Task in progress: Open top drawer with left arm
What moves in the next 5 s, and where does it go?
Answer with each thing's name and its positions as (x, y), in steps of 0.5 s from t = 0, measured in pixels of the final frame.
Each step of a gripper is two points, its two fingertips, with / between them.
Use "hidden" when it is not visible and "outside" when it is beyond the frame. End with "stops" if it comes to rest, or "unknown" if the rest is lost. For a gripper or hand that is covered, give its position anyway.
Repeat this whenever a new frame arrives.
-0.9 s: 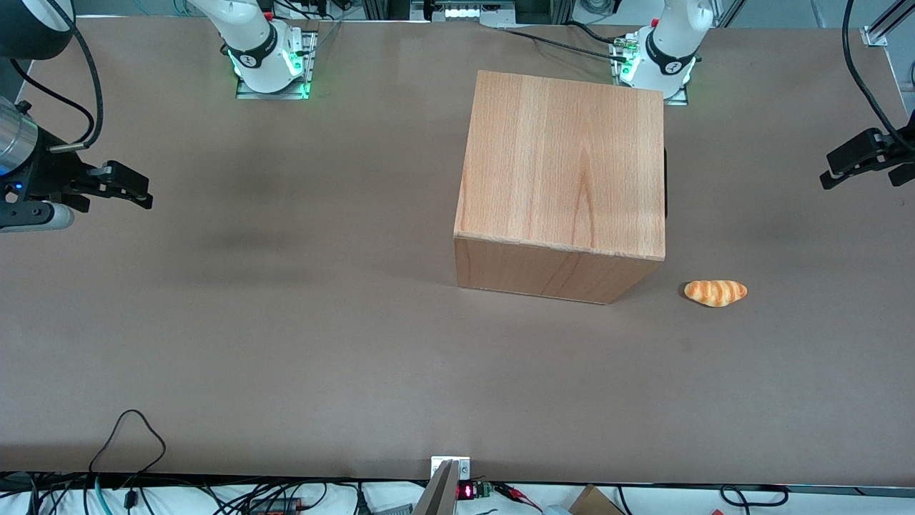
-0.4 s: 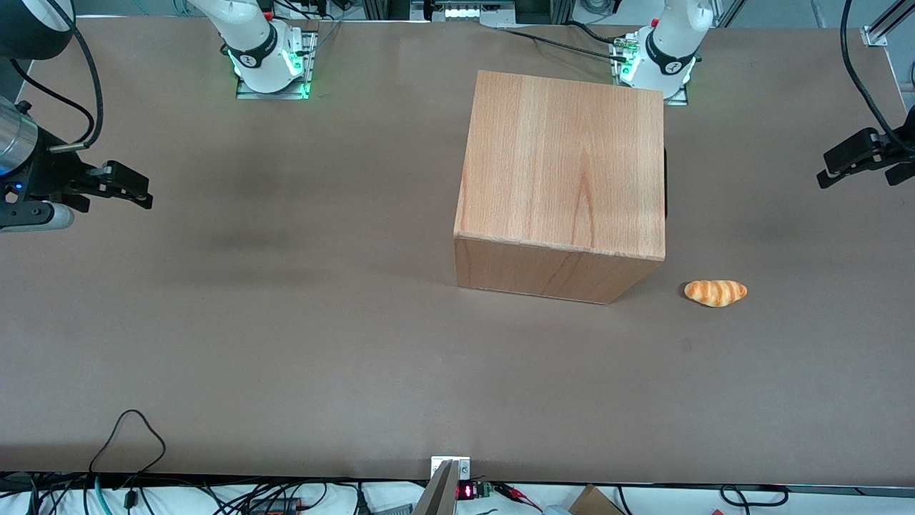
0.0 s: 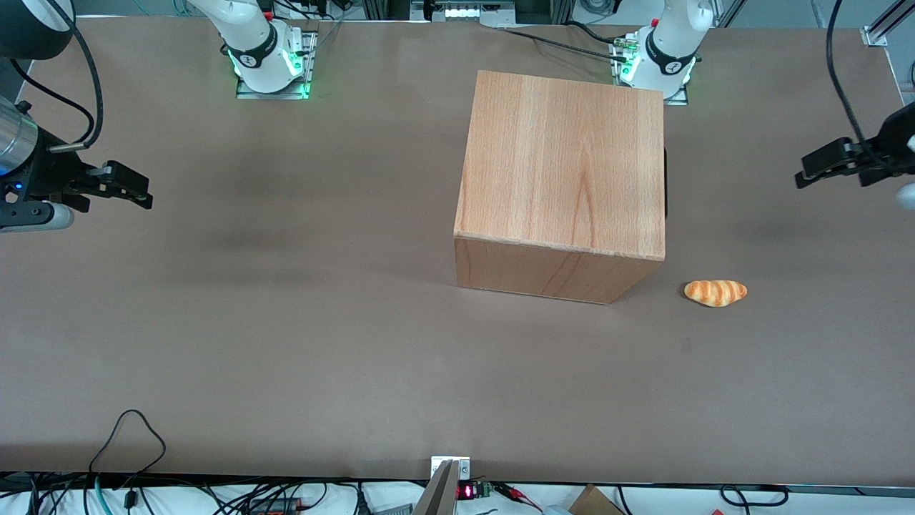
wooden top drawer with black handle: (582, 182) (582, 182) (582, 182) (582, 182) (582, 182) (583, 182) (584, 182) (593, 183) (610, 184) (631, 187) (655, 190)
right gripper: (796, 182)/(802, 164) (735, 189)/(740, 177) (693, 194)/(699, 184) (676, 196)/(680, 186) (665, 195)/(669, 186) (663, 193)/(666, 185) (664, 192)/(666, 186) (673, 193)/(674, 188) (689, 197)/(690, 191) (709, 200)/(711, 194) (735, 203)/(737, 197)

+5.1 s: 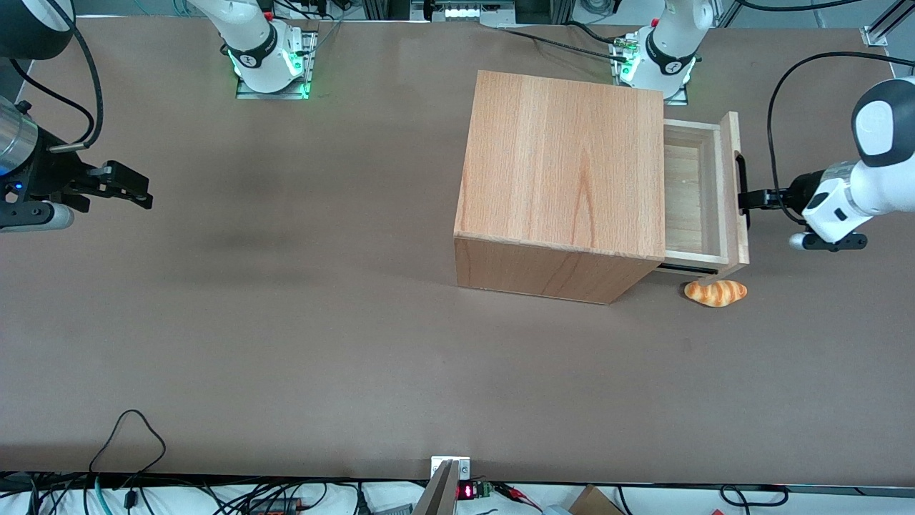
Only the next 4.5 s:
wooden top drawer with black handle: (659, 190) (678, 192) (691, 193) stops
right gripper: (739, 203)/(741, 197) (759, 204)/(760, 198) (774, 205)/(776, 199) (783, 206)/(786, 199) (802, 208)/(809, 199) (800, 205)/(808, 192) (795, 195)/(803, 179) (787, 182)/(793, 161) (806, 162)/(812, 139) (812, 158)/(818, 135)

